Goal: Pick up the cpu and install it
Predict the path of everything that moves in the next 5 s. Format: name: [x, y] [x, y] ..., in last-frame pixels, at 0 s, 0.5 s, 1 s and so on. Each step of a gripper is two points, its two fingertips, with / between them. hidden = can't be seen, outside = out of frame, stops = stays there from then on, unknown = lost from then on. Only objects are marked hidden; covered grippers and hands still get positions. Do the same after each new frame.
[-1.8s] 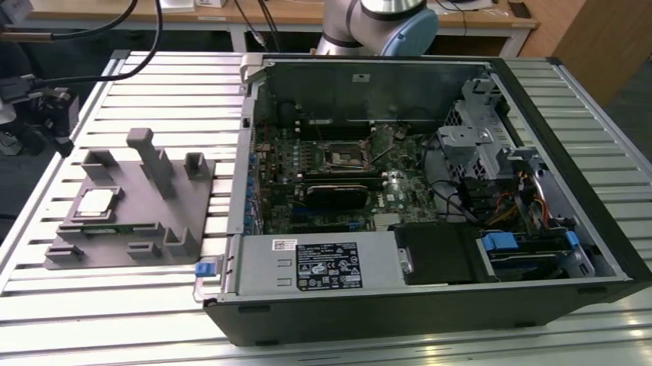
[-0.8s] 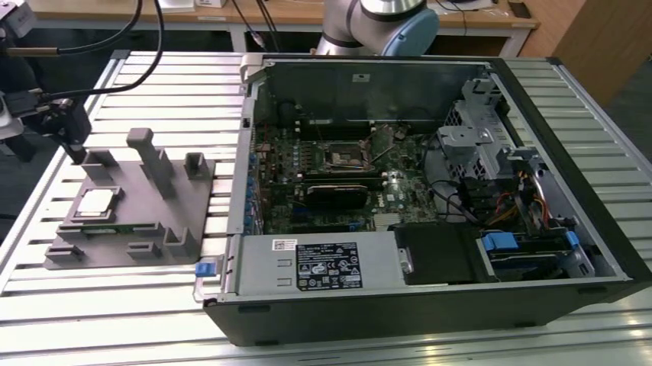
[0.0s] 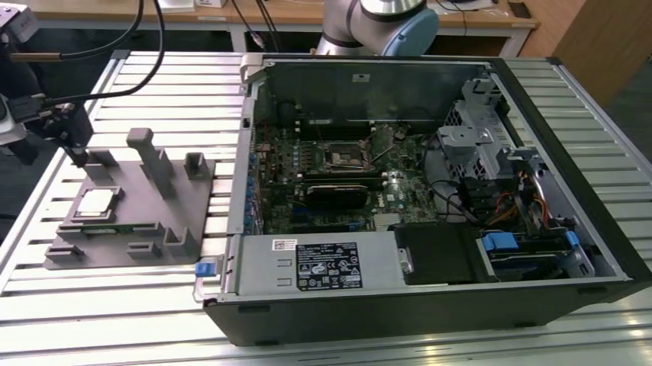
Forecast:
gripper: [88, 172]/[43, 170] [89, 173]/[44, 172] [90, 174]/[45, 172] [90, 175]/[45, 173] [91, 175]/[46, 174] [91, 176]/[47, 175] [92, 177]/[47, 176] [93, 178]/[48, 176] [94, 179]/[49, 177] [95, 180]/[50, 178] [97, 182]/[53, 181]

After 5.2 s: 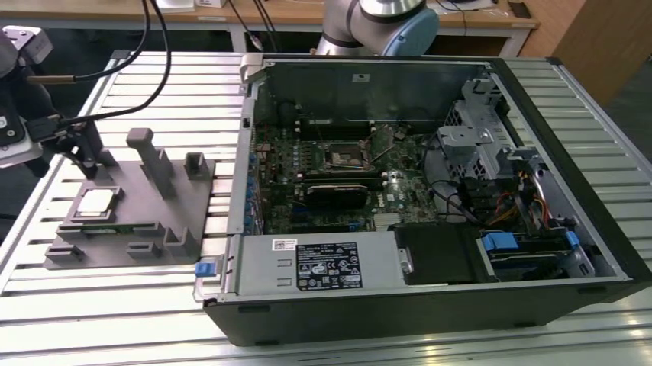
gripper: [98, 183]/[55, 182] [101, 185]/[59, 184] [103, 187]/[60, 186] [104, 188]/[62, 188] [105, 189]/[63, 189] [107, 192]/[65, 191] [109, 194]/[68, 193] [111, 195]/[70, 195] [113, 198]/[73, 198] [115, 200]/[75, 200] [117, 202]/[77, 203]

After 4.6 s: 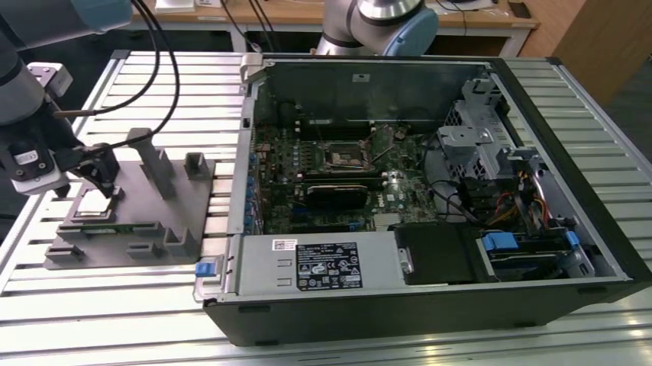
gripper: [115, 201]/[76, 201] [117, 203]/[77, 203] [117, 205]/[78, 205] [118, 206]/[79, 206] [120, 207]/[81, 207] [120, 208]/[82, 208] [119, 209]/[84, 209] stops

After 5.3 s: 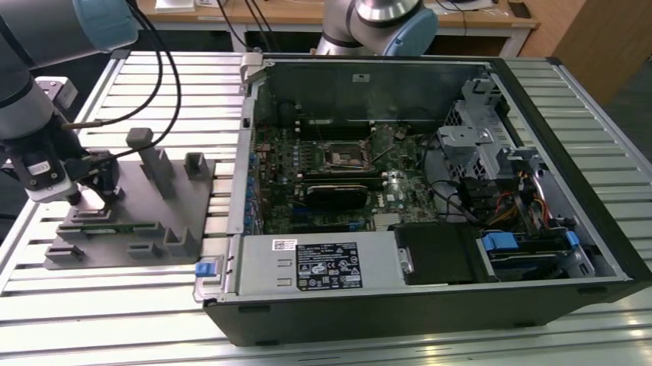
square silver CPU: [94, 199] [91, 196] [88, 194] [87, 193] [87, 192] [85, 191] stops

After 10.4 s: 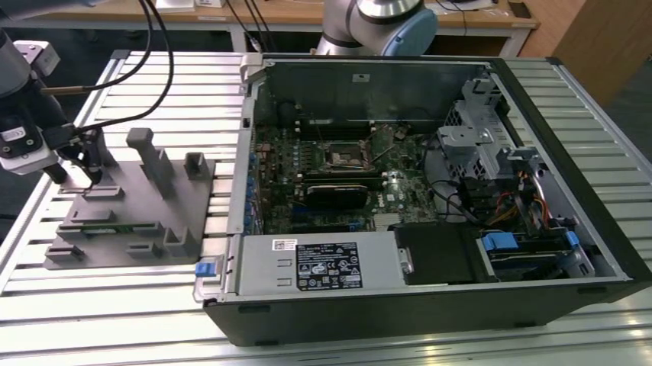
square silver CPU: [76, 178] [75, 177] [74, 175] [73, 174] [73, 173] [72, 172] [71, 171] stops

